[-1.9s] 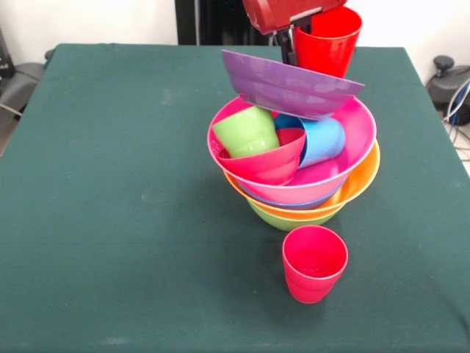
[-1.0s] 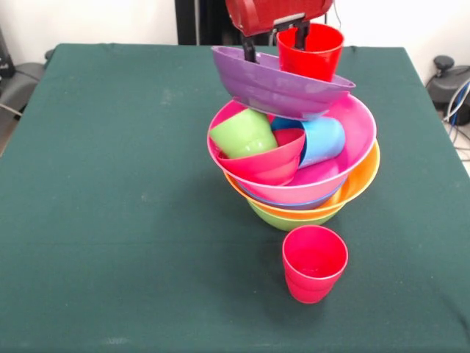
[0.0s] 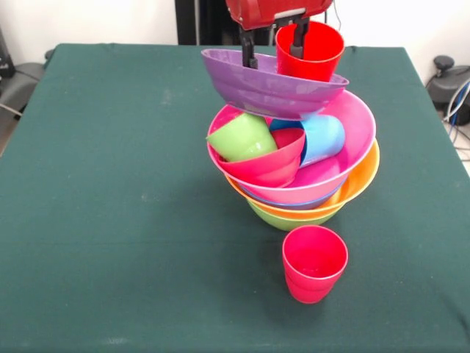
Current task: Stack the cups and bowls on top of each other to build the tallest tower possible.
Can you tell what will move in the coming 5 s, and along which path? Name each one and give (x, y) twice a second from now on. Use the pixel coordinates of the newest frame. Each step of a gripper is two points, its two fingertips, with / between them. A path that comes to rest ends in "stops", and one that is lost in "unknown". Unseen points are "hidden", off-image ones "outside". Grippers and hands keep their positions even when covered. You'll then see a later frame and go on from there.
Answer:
red cup: (308, 56) (316, 57) (324, 62) (304, 53) (269, 49) (282, 50) (279, 49) (276, 49) (276, 49) (276, 49) hidden
gripper: (295, 74)/(263, 82) (306, 71)/(274, 81) (317, 64)/(285, 74) (308, 56)/(272, 65) (300, 48)/(259, 60) (322, 21)/(276, 34) (360, 8)/(315, 22) (369, 38)/(326, 55) (409, 106)/(363, 127) (382, 167)/(332, 187) (291, 210)/(239, 223)

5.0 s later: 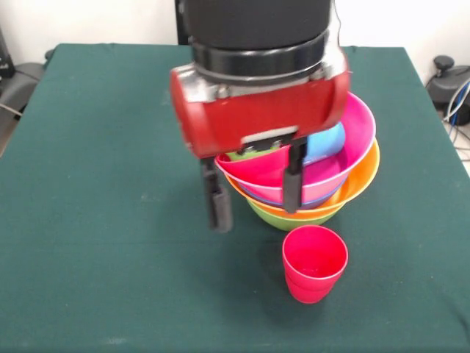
gripper: (289, 211)/(237, 223) (255, 230)/(206, 238) (260, 245)/(216, 249) (284, 255)/(243, 261) (298, 275)/(257, 281) (316, 281)/(274, 287) (323, 251)/(284, 257) (325, 235)/(287, 242) (331, 243)/(294, 250) (312, 251)/(275, 256) (302, 251)/(265, 255)

